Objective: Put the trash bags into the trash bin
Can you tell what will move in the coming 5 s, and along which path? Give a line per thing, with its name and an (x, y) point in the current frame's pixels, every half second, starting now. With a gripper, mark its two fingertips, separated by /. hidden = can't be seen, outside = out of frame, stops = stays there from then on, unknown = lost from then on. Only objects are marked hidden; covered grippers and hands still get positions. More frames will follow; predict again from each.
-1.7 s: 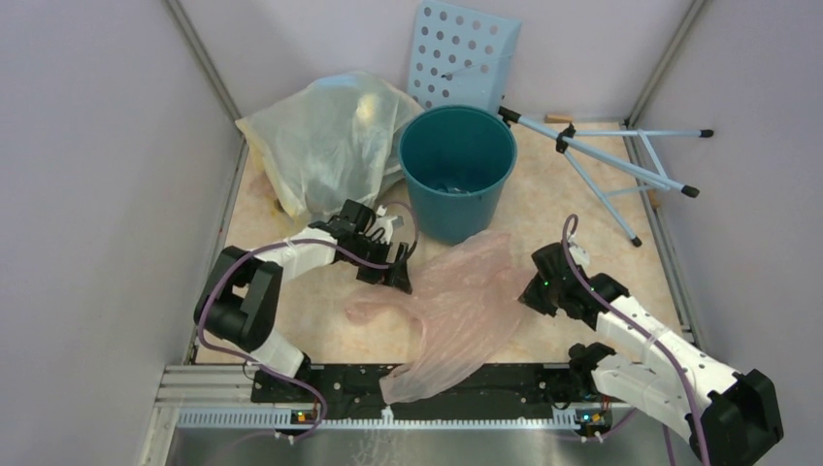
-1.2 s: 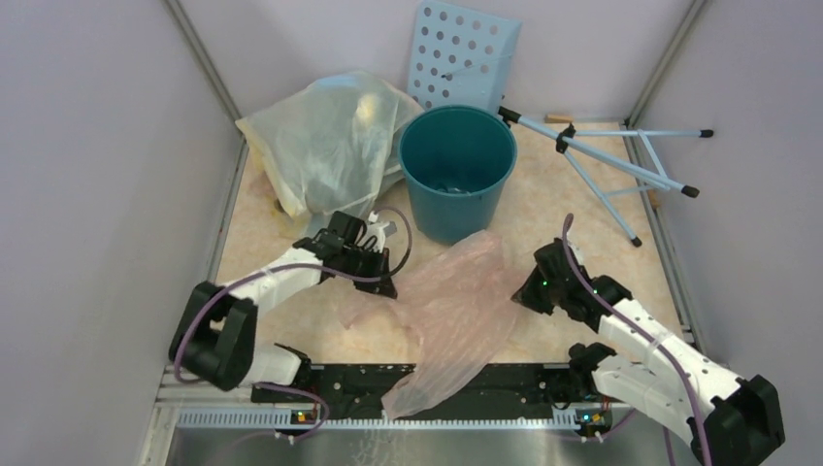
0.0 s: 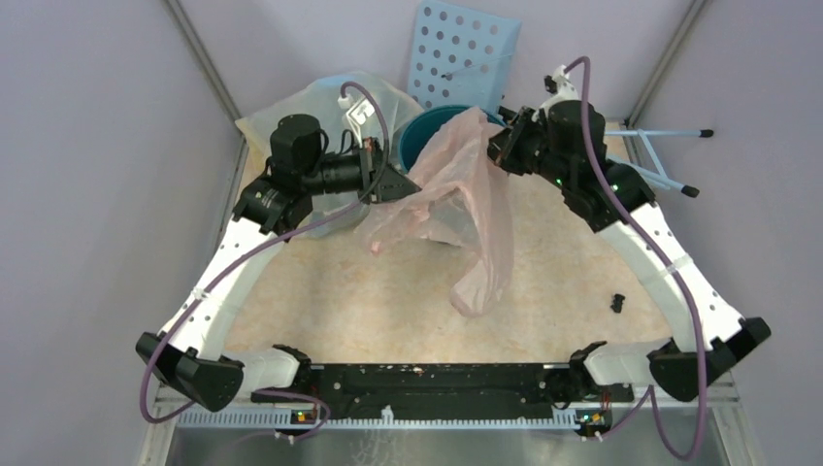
pink plastic trash bag: (453, 200) (453, 171) (453, 153) (453, 150) (450, 155) (451, 158) (452, 158) (452, 157) (452, 158) (451, 164) (457, 167)
robot's left gripper: (423, 191)/(423, 191) (433, 149)/(433, 149) (437, 127)/(437, 127) (436, 131)/(436, 131) (435, 142)/(435, 142) (425, 143)/(428, 140) (373, 149)/(397, 132) (374, 194)/(403, 178) (393, 197)/(423, 181) (360, 179)/(361, 178) (353, 174)/(355, 173)
robot's right gripper: (483, 144)/(483, 144) (461, 130)/(486, 138) (492, 110)/(529, 113) (503, 128)/(531, 131) (482, 140)/(504, 150) (492, 138)/(492, 138) (499, 150)/(499, 150) (492, 154)/(493, 154) (492, 156)/(493, 156) (528, 150)/(529, 151) (575, 157)/(575, 158)

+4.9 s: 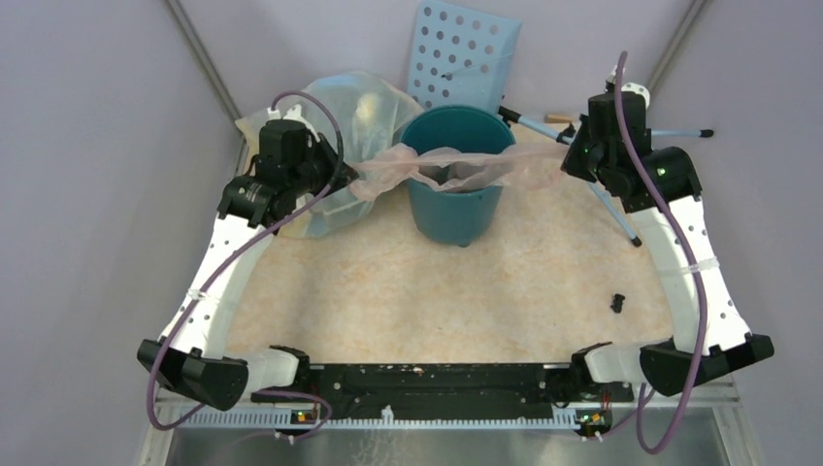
pink plastic trash bag: (458, 170) (456, 156) (456, 148) (457, 143) stops
robot's left gripper: (353, 174)/(355, 174) (353, 150)/(358, 148) (368, 138)/(374, 135) (378, 124)/(379, 124) (392, 143)/(392, 143) (395, 151)/(395, 151) (371, 144)/(387, 134) (346, 155)/(366, 133) (380, 188)/(391, 160) (392, 175)/(399, 152) (392, 167)/(398, 148)
robot's right gripper: (572, 159)/(572, 159) (558, 140)/(562, 142) (520, 126)/(540, 133) (547, 119)/(550, 120) (539, 166)/(544, 169) (528, 150)/(534, 155) (533, 146)/(551, 157) (552, 130)/(579, 152) (546, 148)/(565, 174) (527, 147)/(539, 168) (529, 147)/(532, 152)

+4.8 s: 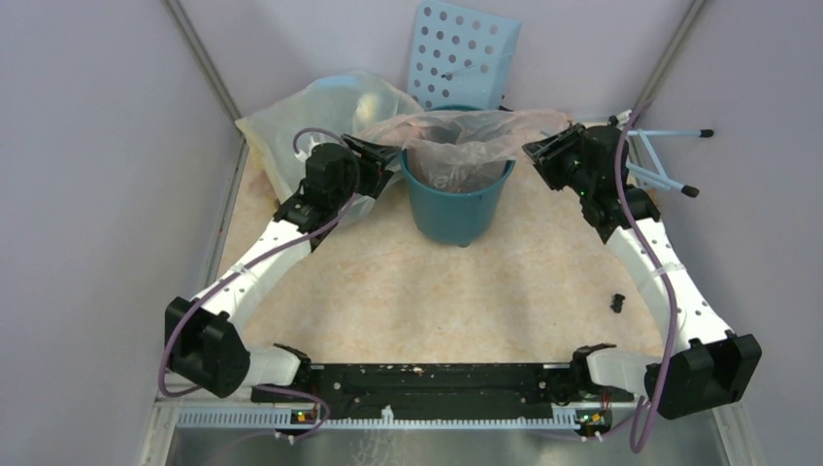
pink plastic trash bag: (460, 143) (458, 138) (458, 141) (457, 158) (458, 172) (462, 174) stops
robot's left gripper: (392, 170)/(398, 148) (380, 149)/(384, 136) (375, 137)/(375, 137) (367, 154)/(367, 154) (373, 211)/(373, 211) (389, 194)/(389, 194) (362, 191)/(376, 183) (339, 182)/(369, 175) (363, 138)/(390, 155) (375, 143)/(400, 165) (381, 149)/(400, 170)
robot's right gripper: (526, 146)/(533, 158) (530, 148)/(531, 148) (533, 153)/(533, 154) (530, 181)/(530, 181) (531, 201)/(531, 201) (529, 178)/(540, 185) (541, 161)/(566, 163) (505, 134)/(525, 121) (488, 147)/(501, 133) (491, 142)/(504, 130) (495, 130)/(495, 130)

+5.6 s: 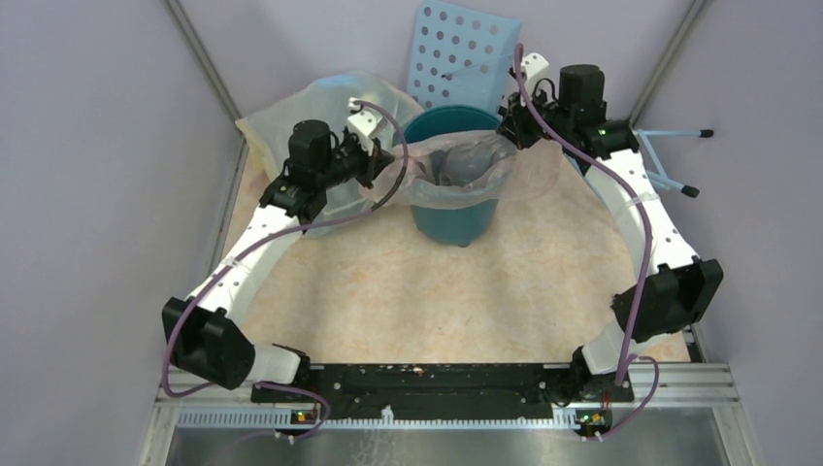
pink plastic trash bag: (465, 170) (465, 167) (465, 168) (465, 169) (462, 161) (460, 157) (458, 155) (457, 157) (471, 171) stops
teal trash bin: (457, 174) (457, 174) (457, 174) (457, 174) (457, 174) (457, 174) (457, 174) (457, 175) (473, 188) stops
robot's left gripper: (394, 157)/(394, 157) (401, 127)/(401, 127) (403, 132)/(403, 132) (403, 133)/(403, 133) (402, 126)/(402, 126) (404, 122)/(404, 122) (412, 137)/(412, 137) (414, 151)/(414, 151) (422, 171)/(422, 171) (392, 163)/(405, 160) (375, 206)/(398, 193)
robot's right gripper: (497, 129)/(497, 129) (499, 119)/(513, 113) (495, 140)/(515, 125) (508, 139)/(510, 138) (509, 117)/(509, 117) (508, 114)/(508, 114) (501, 123)/(501, 123) (500, 151)/(500, 151) (524, 135)/(542, 139) (553, 166)/(572, 172) (542, 189)/(557, 196)

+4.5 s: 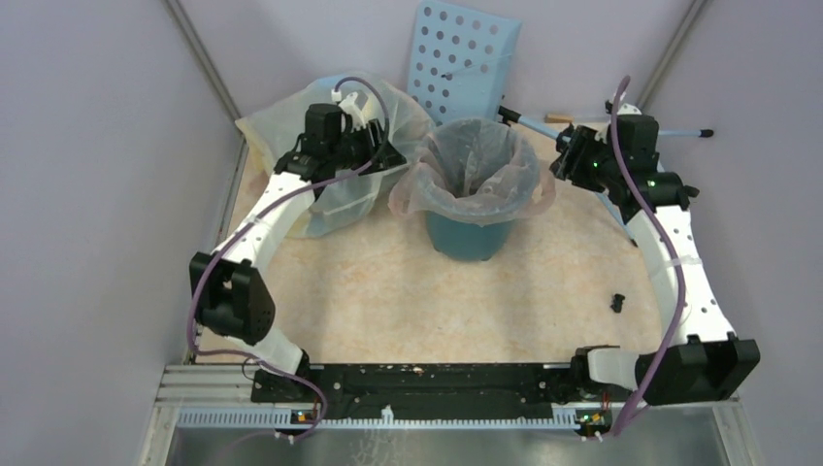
robot's left gripper: (392, 163)/(405, 160) (375, 206)/(398, 193) (387, 207)/(404, 193) (398, 202)/(398, 202) (414, 209)/(414, 209) (423, 214)/(423, 214) (426, 221)/(426, 221) (406, 220)/(416, 216) (378, 226)/(400, 217) (363, 214)/(389, 205) (363, 213)/(390, 207)
robot's right gripper: (553, 166)/(572, 172) (542, 189)/(557, 196) (538, 192)/(546, 197) (536, 199)/(536, 199) (515, 226)/(515, 226) (513, 228)/(513, 228) (512, 235)/(513, 235) (536, 222)/(559, 231) (545, 141)/(546, 141) (474, 181)/(475, 181) (471, 218)/(472, 218)

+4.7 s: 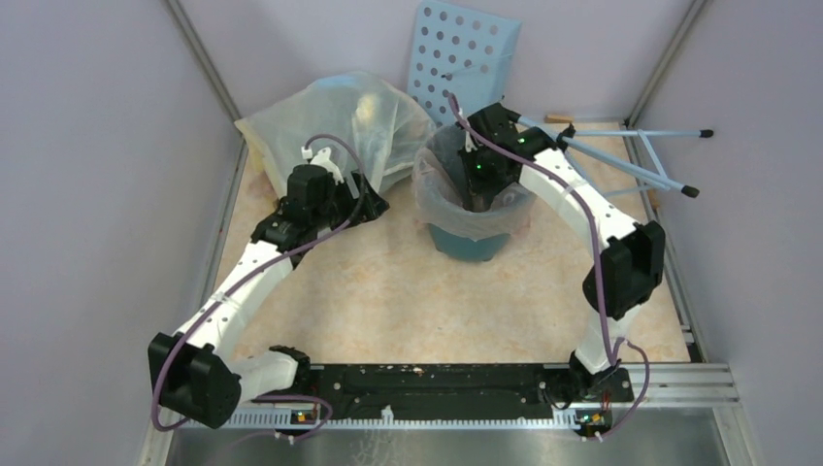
robot's left gripper: (361, 212)/(387, 204) (367, 214)/(394, 209) (376, 212)/(401, 207) (376, 211)/(401, 206) (376, 210)/(400, 205) (373, 195)/(397, 189) (374, 196)/(397, 189) (384, 211)/(404, 201) (387, 212)/(406, 203) (387, 220)/(405, 211) (361, 203)/(387, 195)
robot's right gripper: (470, 193)/(470, 193) (473, 226)/(474, 226) (471, 240)/(471, 240) (467, 258)/(467, 257) (465, 260)/(465, 260) (463, 259)/(463, 259) (466, 262)/(466, 262) (466, 261)/(466, 261) (465, 247)/(465, 247) (460, 185)/(471, 182) (525, 158)/(552, 162)

